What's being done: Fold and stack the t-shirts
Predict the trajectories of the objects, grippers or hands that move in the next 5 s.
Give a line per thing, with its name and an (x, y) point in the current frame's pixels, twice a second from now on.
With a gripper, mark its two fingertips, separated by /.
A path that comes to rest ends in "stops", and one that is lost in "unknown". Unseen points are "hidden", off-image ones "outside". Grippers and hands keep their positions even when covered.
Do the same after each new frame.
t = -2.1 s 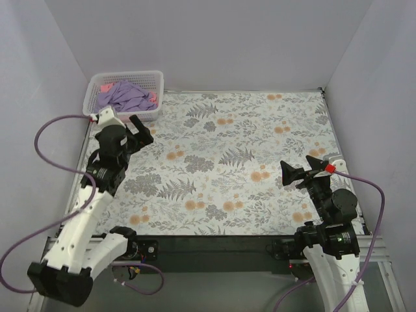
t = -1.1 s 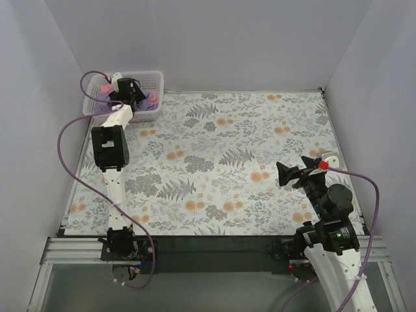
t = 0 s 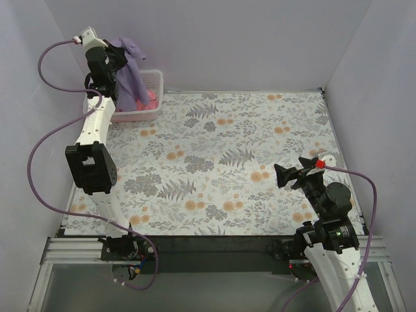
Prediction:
purple t-shirt: (131, 76) (163, 109) (198, 150) (228, 185) (228, 185) (233, 185) (254, 182) (256, 179) (250, 155) (239, 131) (226, 160)
robot's left gripper: (121, 49)/(123, 48) (185, 46)/(187, 46) (175, 140)/(191, 138) (170, 184)/(187, 179) (171, 186)/(188, 181) (177, 192)/(195, 188) (186, 205)/(205, 203) (209, 209)/(211, 209) (179, 139)/(181, 139) (140, 98)/(142, 97) (131, 158)/(142, 153)
robot's right gripper: (275, 163)/(297, 157) (277, 163)/(299, 157) (271, 165)/(292, 159) (246, 181)/(261, 178) (235, 172)/(246, 172) (255, 147)/(255, 147) (289, 133)/(289, 133) (287, 135)/(287, 135) (297, 108)/(297, 108) (342, 91)/(342, 91) (330, 142)/(343, 148)

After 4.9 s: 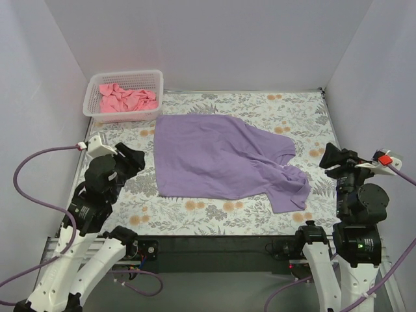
robot's left gripper: (133, 157)/(144, 151) (167, 171)/(178, 167) (169, 189)/(179, 186) (169, 188)/(178, 185) (161, 183)/(174, 179) (143, 165)/(158, 158) stops
robot's right gripper: (329, 142)/(343, 147) (289, 144)/(297, 146) (272, 153)/(278, 155) (281, 130)/(287, 133) (268, 122)/(279, 124) (199, 172)/(204, 169) (171, 180)/(175, 176) (170, 181)/(172, 179) (169, 184)/(169, 184) (164, 204)/(165, 204) (177, 201)/(183, 196)

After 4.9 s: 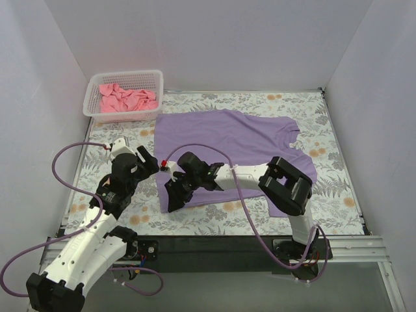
purple t-shirt: (231, 160) (231, 160) (231, 158) (233, 156) (234, 153) (234, 153) (233, 154) (229, 163) (228, 164) (227, 161) (227, 151)
robot's left gripper: (141, 166)/(156, 159) (152, 175)/(168, 169) (159, 186)/(174, 180) (157, 187)/(172, 182) (157, 185)/(172, 179) (165, 174)/(178, 170) (164, 169)/(176, 165) (150, 162)/(162, 157) (162, 171)/(176, 167) (163, 166)/(176, 162) (160, 146)/(172, 142)
robot's right gripper: (168, 210)/(172, 205) (238, 156)/(248, 155) (273, 135)/(278, 136) (276, 124)/(281, 126) (281, 118)/(289, 122) (263, 157)/(273, 159) (241, 182)/(251, 180) (220, 192)/(231, 189) (262, 186)/(274, 186) (276, 181)/(288, 184) (280, 154)/(291, 158)

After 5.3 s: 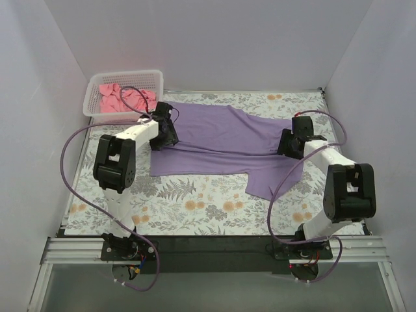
robot's left gripper: (159, 149)/(173, 144) (147, 153)/(162, 147) (144, 169)/(159, 163) (144, 169)/(160, 162) (144, 168)/(159, 162) (144, 169)/(159, 162) (145, 178)/(158, 172) (147, 176)/(158, 171) (148, 176)/(157, 172) (152, 173)/(154, 172) (151, 178)/(152, 177)
robot's right gripper: (280, 153)/(292, 156) (270, 180)/(282, 180) (269, 188)/(279, 187) (279, 193)/(282, 193) (288, 198)/(294, 201) (290, 194)/(300, 200) (279, 182)/(294, 187) (280, 178)/(297, 182) (280, 179)/(297, 182) (280, 179)/(297, 182) (285, 187)/(303, 191)

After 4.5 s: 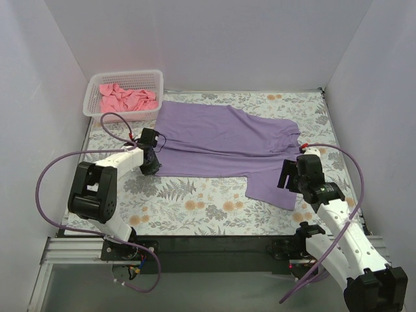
purple t-shirt: (229, 148) (228, 149) (228, 150) (228, 150) (228, 150) (228, 150) (228, 150) (228, 149) (231, 147) (239, 143) (247, 139)
robot's left gripper: (152, 173)/(154, 173) (151, 177)/(153, 177) (152, 176)/(153, 175) (152, 176)/(153, 175) (152, 175)/(153, 175) (152, 175)/(153, 175) (151, 174)/(153, 173) (151, 174)/(153, 173) (151, 172)/(153, 172) (146, 120)/(148, 119) (109, 100)/(111, 99)
robot's right gripper: (281, 180)/(299, 184) (291, 192)/(306, 197) (294, 189)/(301, 192) (294, 186)/(300, 188) (294, 186)/(299, 188) (293, 192)/(300, 196) (292, 194)/(299, 197) (290, 193)/(293, 195) (295, 190)/(295, 190) (336, 123)/(336, 123) (391, 124)/(391, 124)

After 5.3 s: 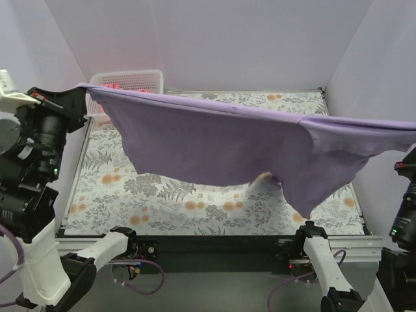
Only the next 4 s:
purple t-shirt: (246, 146) (233, 181) (223, 181) (221, 180) (221, 179) (220, 181) (219, 183) stops
robot's left gripper: (81, 87)/(83, 85) (125, 96)/(127, 95) (152, 133)/(154, 132) (155, 130)/(157, 130) (153, 119)/(154, 119) (151, 121)/(152, 120) (152, 128)/(153, 127) (151, 135)/(152, 135) (148, 139)/(152, 138)
robot's right gripper: outside (355, 90)/(355, 90) (298, 124)/(298, 124) (295, 126)/(295, 126) (300, 128)/(300, 128) (298, 139)/(298, 139) (295, 157)/(295, 157) (293, 172)/(293, 172) (290, 172)/(296, 174)

